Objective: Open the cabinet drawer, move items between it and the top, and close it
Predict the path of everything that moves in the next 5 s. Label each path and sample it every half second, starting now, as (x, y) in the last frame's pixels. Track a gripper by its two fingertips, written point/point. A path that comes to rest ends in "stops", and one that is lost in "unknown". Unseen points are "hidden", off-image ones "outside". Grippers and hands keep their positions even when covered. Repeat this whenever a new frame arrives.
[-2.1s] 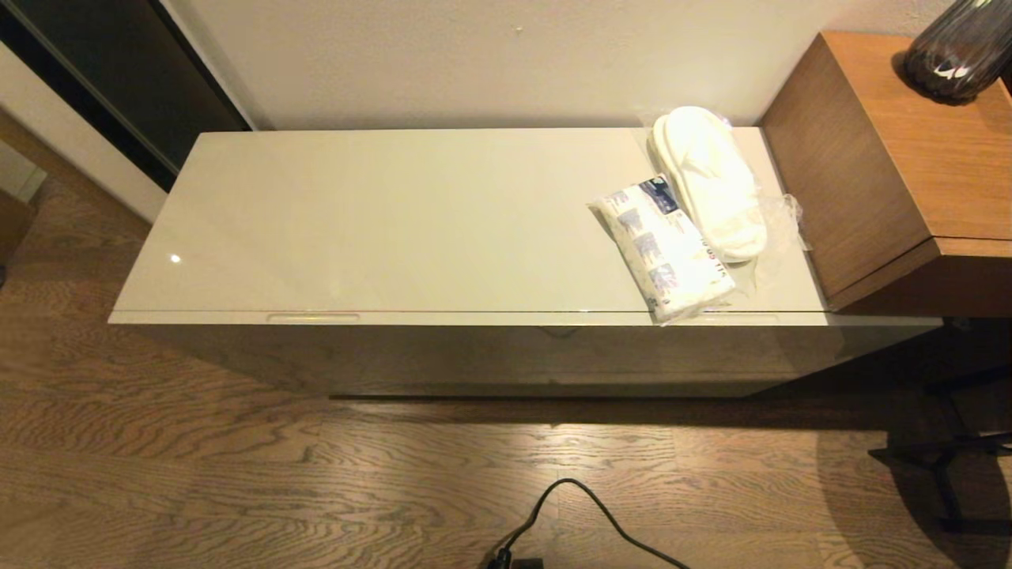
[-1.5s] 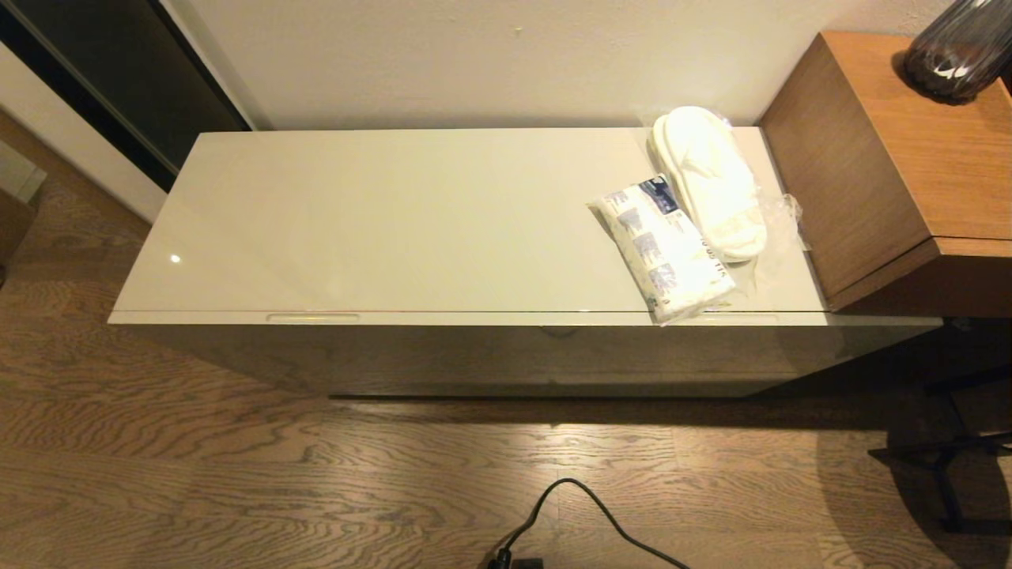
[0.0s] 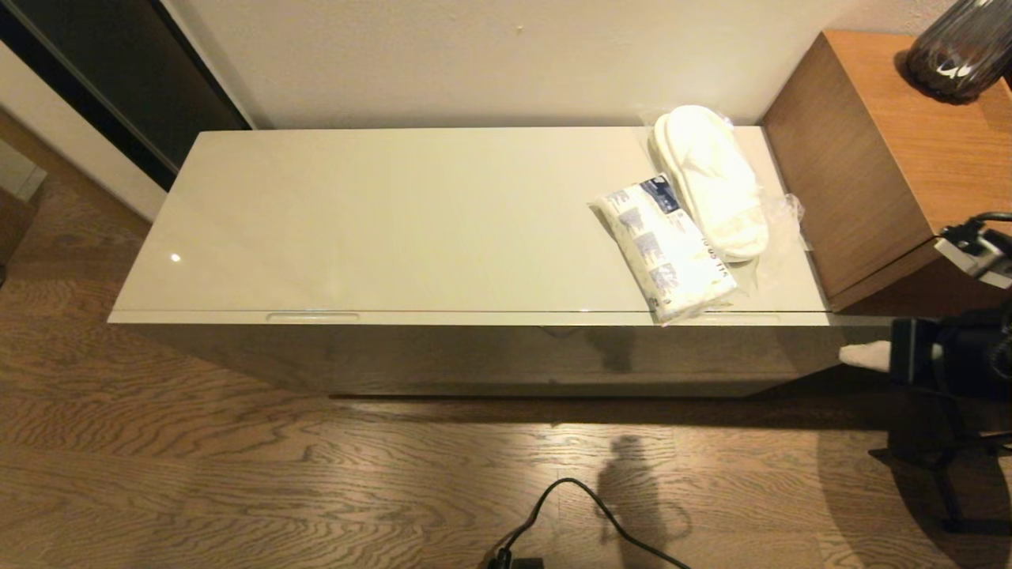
glossy cream cabinet drawer: (528, 345) (528, 345) (528, 346) (528, 347) (528, 350) (527, 366) (525, 393) (523, 422) (522, 443) stops
robot's right gripper: (833, 345)/(835, 345) (750, 294)/(751, 294) (723, 303)/(725, 304) (716, 313)/(718, 314) (727, 345)/(729, 345) (747, 380)/(749, 381) (819, 432)/(821, 433) outside outside (966, 397)/(968, 397) (746, 274)/(773, 271)

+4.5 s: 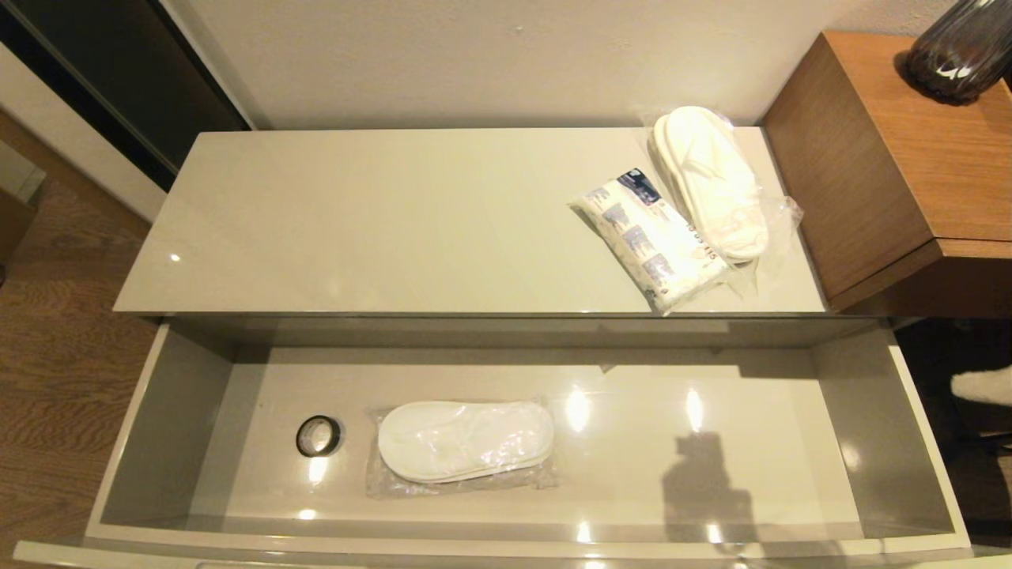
white and blue tissue pack: (650, 240) (650, 240) (651, 238) (655, 229) (661, 235) (700, 244) (767, 313) (750, 394) (679, 414) (597, 408) (581, 418)
robot's right gripper: (950, 383)/(953, 383) (733, 272)/(763, 268) (626, 254)/(679, 233) (617, 257)/(675, 239) (633, 261)/(667, 252) (682, 258)/(702, 256) (763, 326)/(787, 322) (761, 431)/(780, 416) (663, 462)/(678, 444) (590, 435)/(605, 423) (588, 439)/(602, 428)

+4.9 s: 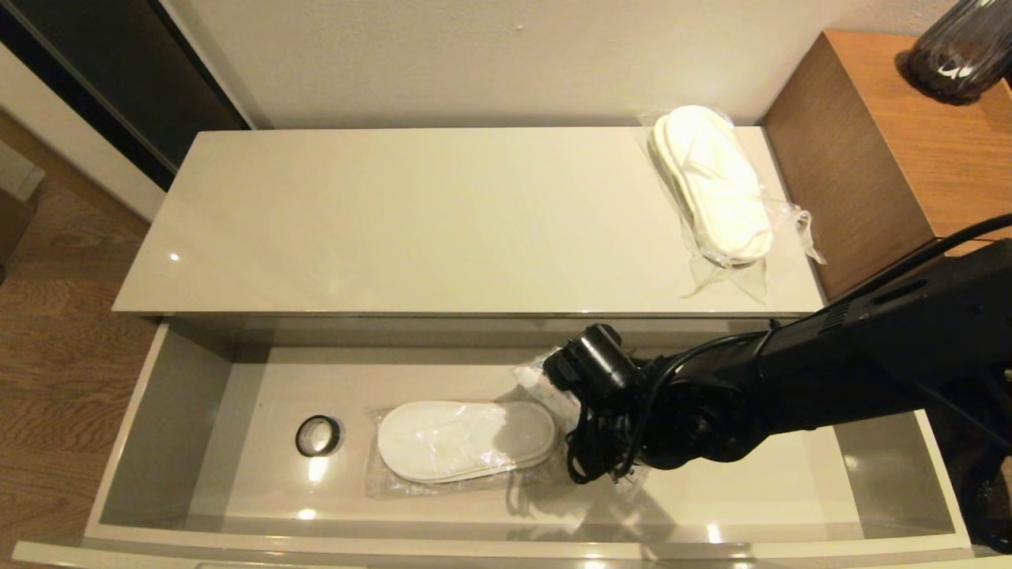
plastic-wrapped white slippers: (712, 185) (712, 185) (712, 185) (712, 185) (712, 185) (712, 185) (712, 185) (712, 187) (711, 188) (717, 189) (738, 193)
robot's right gripper: (587, 438)/(602, 428) (574, 441)/(608, 418) (589, 433)/(648, 400) (693, 363)/(742, 346) (746, 247)/(749, 246) (698, 229)/(742, 213) (687, 245)/(752, 222) (697, 245)/(769, 222) (708, 245)/(745, 234) (725, 243)/(745, 237) (757, 229)/(769, 225)

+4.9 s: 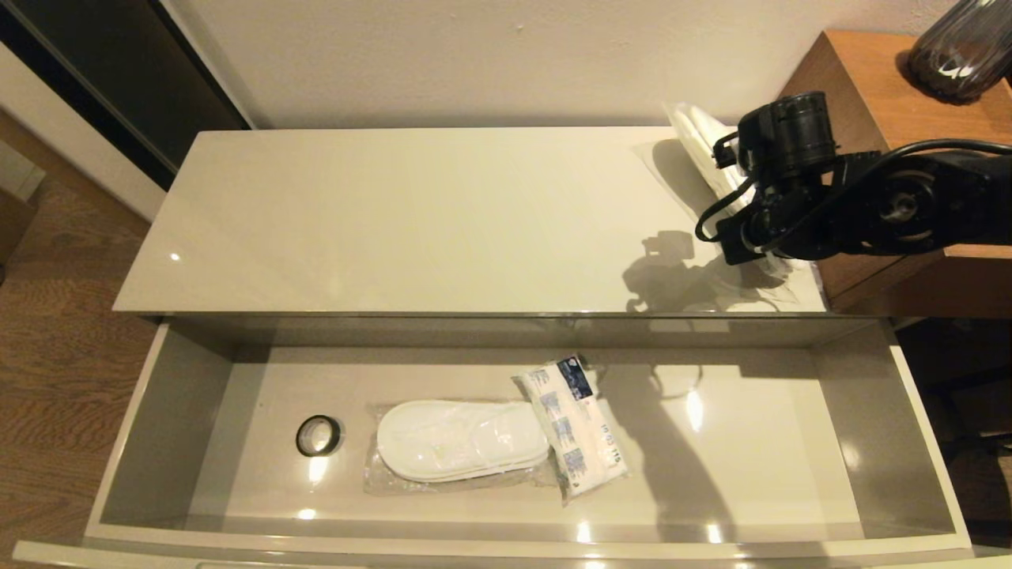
plastic-wrapped white slippers: (731, 191) (788, 203) (821, 301) (852, 406) (829, 426) (793, 426) (756, 425) (713, 438) stops
robot's right gripper: (752, 228)/(764, 224) (806, 241)/(820, 236) (911, 371)/(926, 363) (934, 488)/(948, 481) (945, 544)/(959, 538) (853, 502)/(866, 500) (767, 451)/(779, 449) (735, 448)/(787, 440) (801, 449)/(854, 442) outside outside

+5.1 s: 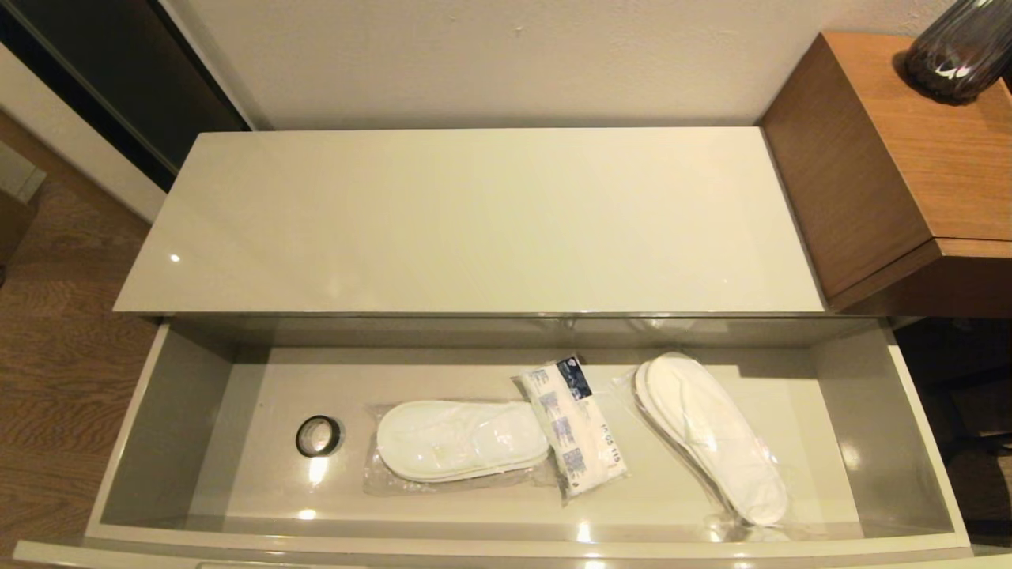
glossy cream cabinet drawer: (522, 443) (522, 443) (522, 443) (522, 443) (522, 443) (522, 443) (522, 443) (522, 432) (523, 414) (523, 396) (523, 388)
white and blue tissue pack: (572, 427) (572, 427) (572, 427) (572, 427) (572, 427) (572, 427) (572, 427) (571, 412) (570, 386) (568, 361) (568, 350)
plastic-wrapped white slippers: (713, 438) (713, 438) (713, 438) (713, 438) (713, 438) (713, 438) (713, 438) (710, 423) (704, 397) (698, 372) (696, 361)
robot's right gripper: outside outside outside outside outside outside outside outside (803, 544)/(805, 545) (780, 469)/(783, 470) (777, 429)/(779, 430)

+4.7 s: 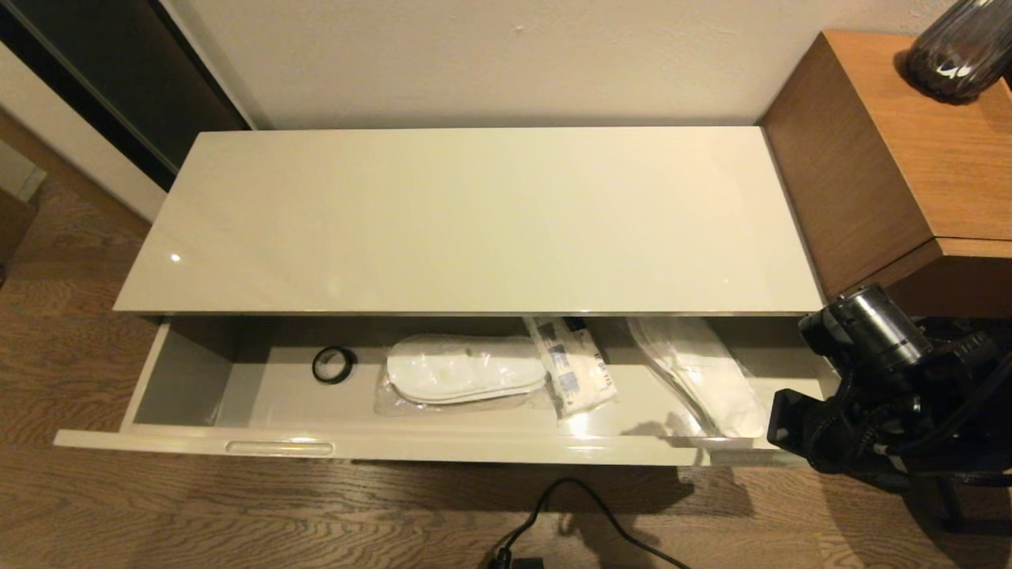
glossy cream cabinet drawer: (523, 390) (523, 387) (524, 383) (525, 377) (527, 370) (528, 353) (528, 346) stops
white and blue tissue pack: (568, 352) (569, 348) (569, 342) (570, 326) (571, 310) hidden hidden hidden hidden hidden hidden
plastic-wrapped white slippers: (696, 364) (696, 359) (695, 353) (692, 335) (689, 318) hidden hidden hidden hidden hidden hidden
robot's right gripper: (776, 445)/(778, 446) (786, 439)/(788, 440) (778, 465)/(781, 465) (761, 452)/(763, 453) (749, 395)/(751, 396) (747, 353)/(750, 353) (764, 332)/(767, 333) (834, 338)/(837, 339) outside outside outside

